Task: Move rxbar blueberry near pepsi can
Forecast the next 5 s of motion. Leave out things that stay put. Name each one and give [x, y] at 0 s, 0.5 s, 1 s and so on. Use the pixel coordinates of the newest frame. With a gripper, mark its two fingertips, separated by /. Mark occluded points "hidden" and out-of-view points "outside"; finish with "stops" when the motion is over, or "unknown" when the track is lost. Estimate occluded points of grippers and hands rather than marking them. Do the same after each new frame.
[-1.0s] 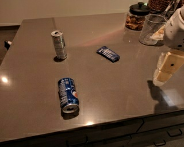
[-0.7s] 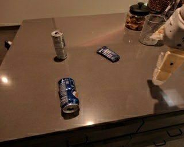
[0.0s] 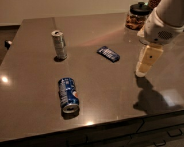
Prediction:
dark blue RXBAR blueberry bar: [108, 54] [108, 54] [108, 54] [108, 54] [108, 54] [109, 54] [109, 53] [109, 55] [109, 57] [106, 64] [104, 73]
robot gripper with yellow fingers: [140, 75]/[138, 34] [120, 66]/[123, 35] [108, 62]/[115, 36] [101, 59]/[111, 38] [100, 58]/[111, 41] [103, 58]/[112, 45] [108, 56]/[110, 51] [110, 53]/[111, 50] [110, 53]/[111, 51] [108, 60]/[109, 57] [105, 69]/[106, 65]

